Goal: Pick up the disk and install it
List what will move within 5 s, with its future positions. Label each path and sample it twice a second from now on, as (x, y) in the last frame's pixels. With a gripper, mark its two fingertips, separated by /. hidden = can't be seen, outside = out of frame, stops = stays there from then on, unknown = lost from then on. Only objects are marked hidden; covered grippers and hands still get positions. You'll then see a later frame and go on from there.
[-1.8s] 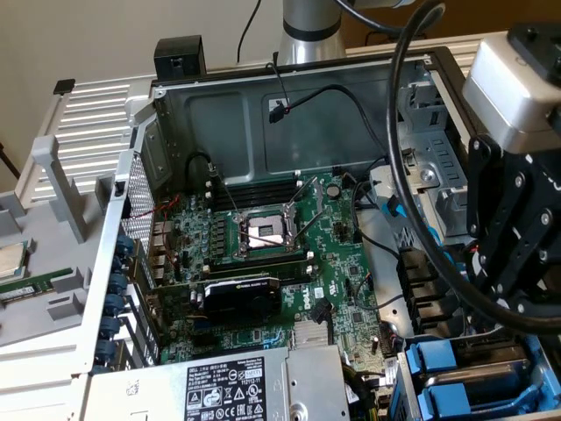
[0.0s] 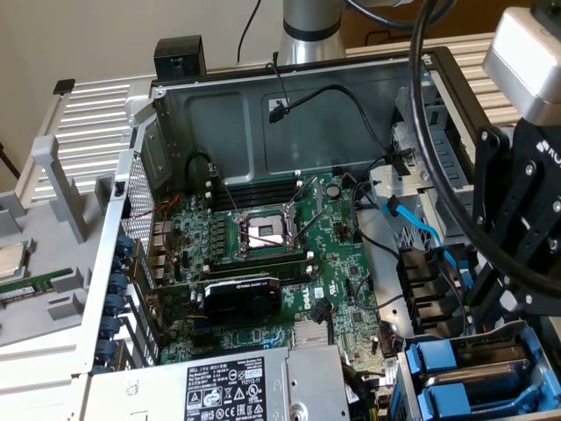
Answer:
black robot gripper: (467, 308)/(479, 325) (468, 307)/(481, 323) (468, 306)/(480, 322) (467, 304)/(479, 320) (466, 300)/(478, 317) (465, 298)/(478, 315) (465, 297)/(477, 314) (465, 296)/(477, 312) stops

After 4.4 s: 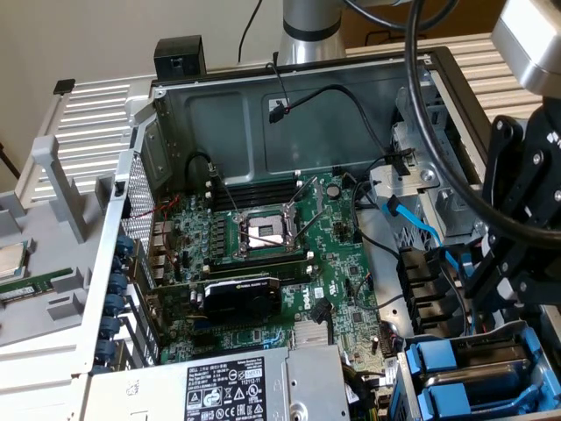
black robot gripper: (465, 294)/(477, 310) (465, 293)/(478, 309) (466, 292)/(479, 308) (466, 292)/(479, 308) (466, 292)/(479, 308) (467, 293)/(479, 309) (468, 294)/(480, 310) (468, 296)/(480, 311) (471, 299)/(484, 315) stops

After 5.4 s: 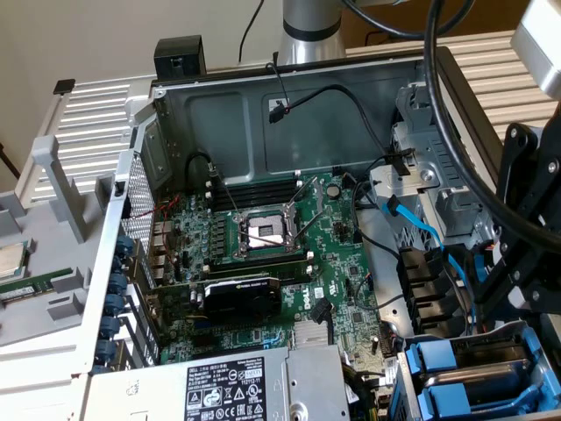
black robot gripper: (474, 303)/(486, 319) (477, 307)/(488, 323) (477, 310)/(489, 326) (477, 312)/(488, 328) (476, 313)/(488, 329) (475, 314)/(487, 329) stops

